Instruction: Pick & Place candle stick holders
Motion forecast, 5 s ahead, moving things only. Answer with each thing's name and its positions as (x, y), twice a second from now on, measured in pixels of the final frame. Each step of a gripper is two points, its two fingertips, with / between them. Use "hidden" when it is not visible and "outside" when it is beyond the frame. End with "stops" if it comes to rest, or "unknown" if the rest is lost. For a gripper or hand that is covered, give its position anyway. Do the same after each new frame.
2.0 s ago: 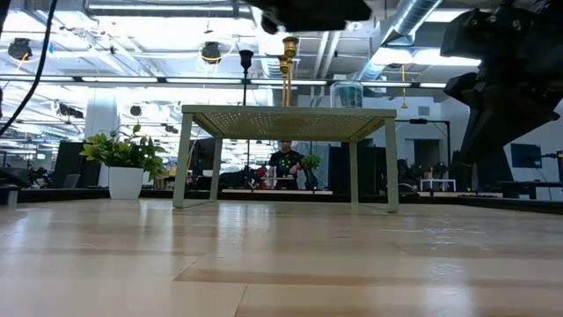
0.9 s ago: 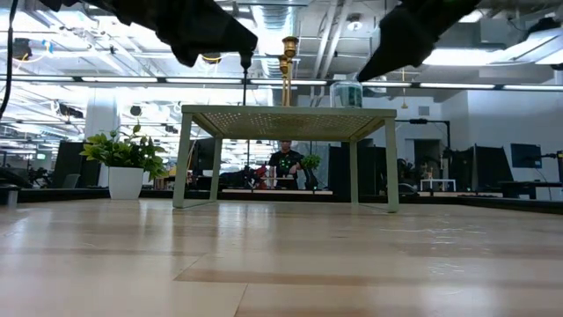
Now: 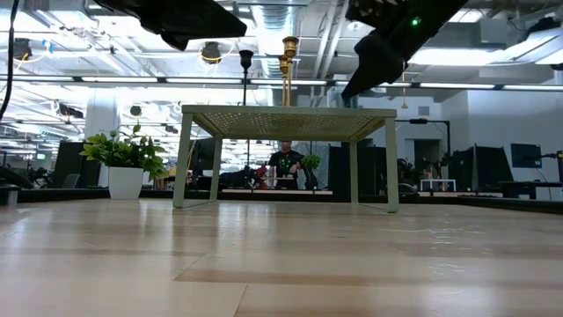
robot's left gripper: (248, 37)/(248, 36) (203, 26)/(203, 26) (136, 38)/(135, 38) (125, 43)/(125, 43) stops
robot's right gripper: (344, 97)/(344, 97) (360, 67)/(360, 67) (423, 78)/(423, 78) outside outside outside outside outside outside outside outside

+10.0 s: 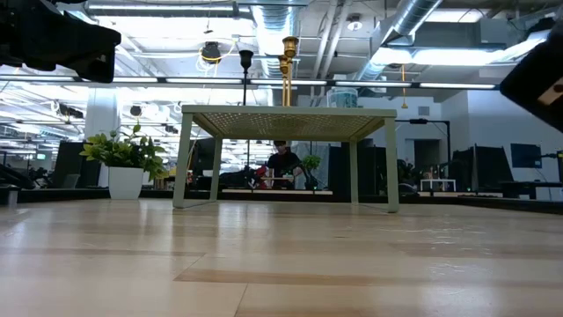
black candlestick holder: hidden hidden hidden hidden hidden (305, 55) (275, 66) (243, 62) (251, 63) stops
robot's left gripper: (125, 43)/(124, 43) (125, 43)/(124, 43) (125, 43)/(124, 43) (126, 35)/(125, 34) (144, 76)/(143, 76) (229, 101)/(224, 96) (272, 67)/(264, 48) (274, 70)/(270, 53) (273, 69)/(270, 58) (271, 67)/(271, 65) (270, 71)/(270, 69)
robot's right gripper: outside outside outside (475, 1)/(474, 1) outside (313, 1)/(313, 1) (294, 31)/(294, 31) (250, 7)/(250, 7) (255, 11)/(255, 11) (255, 7)/(255, 7) (279, 14)/(276, 20)

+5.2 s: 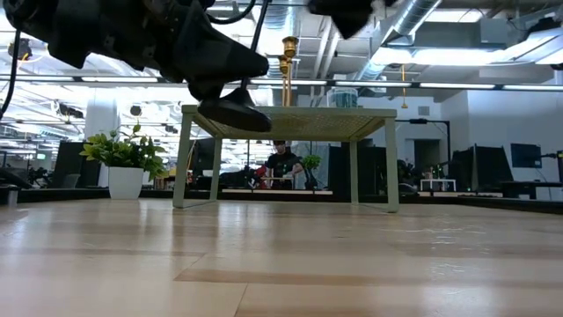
black candlestick holder: (248, 67) (228, 19) (234, 37) (241, 55) (253, 69) (253, 72) (245, 71) stops
robot's left gripper: (270, 73)/(270, 72) (247, 26)/(247, 25) (245, 53)/(245, 52) (250, 75)/(250, 75) (262, 96)/(262, 95) (259, 100)/(260, 99) (242, 103)/(244, 101) (225, 75)/(226, 71) (208, 37)/(205, 34) (187, 7)/(186, 6) outside
robot's right gripper: outside/(310, 6) (391, 42)/(381, 49) (398, 74)/(393, 76) (414, 84)/(413, 84) (414, 68)/(414, 68) (425, 62)/(425, 62) (425, 59)/(425, 59) (427, 63)/(427, 63) (416, 6)/(416, 6) outside outside

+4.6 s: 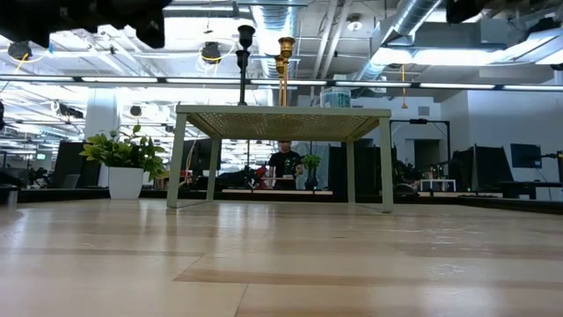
robot's left gripper: (184, 0)/outside outside outside outside outside (98, 26)/(96, 25) (90, 46)/(89, 46) stops
robot's right gripper: outside outside outside outside outside outside (497, 31)/(497, 31) (497, 40)/(497, 40) (501, 46)/(501, 46) stops

